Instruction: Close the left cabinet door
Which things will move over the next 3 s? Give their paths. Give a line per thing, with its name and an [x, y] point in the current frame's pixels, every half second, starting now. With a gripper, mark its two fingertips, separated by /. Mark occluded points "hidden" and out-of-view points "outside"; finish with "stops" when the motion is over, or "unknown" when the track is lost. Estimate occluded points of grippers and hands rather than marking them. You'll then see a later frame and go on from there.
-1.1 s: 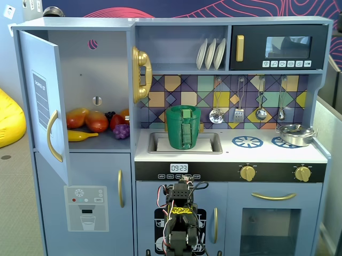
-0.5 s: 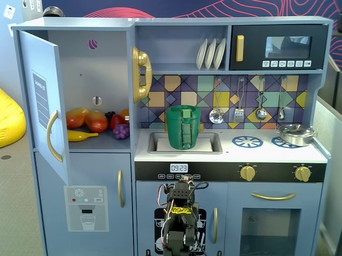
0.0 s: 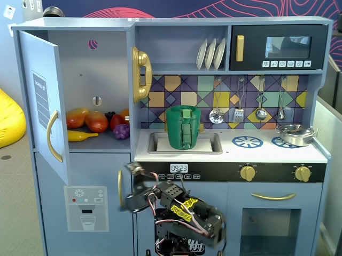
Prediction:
blue cabinet door with shopping list: [43, 102] [43, 102] [43, 102] [55, 98] [70, 93] [76, 90] [76, 90]
black robot gripper: [120, 210]/[122, 205] [72, 217]/[73, 211] [31, 205]/[33, 198] [45, 181]/[49, 174] [72, 154]/[78, 149] [93, 154]/[99, 149] [144, 183]/[146, 177]

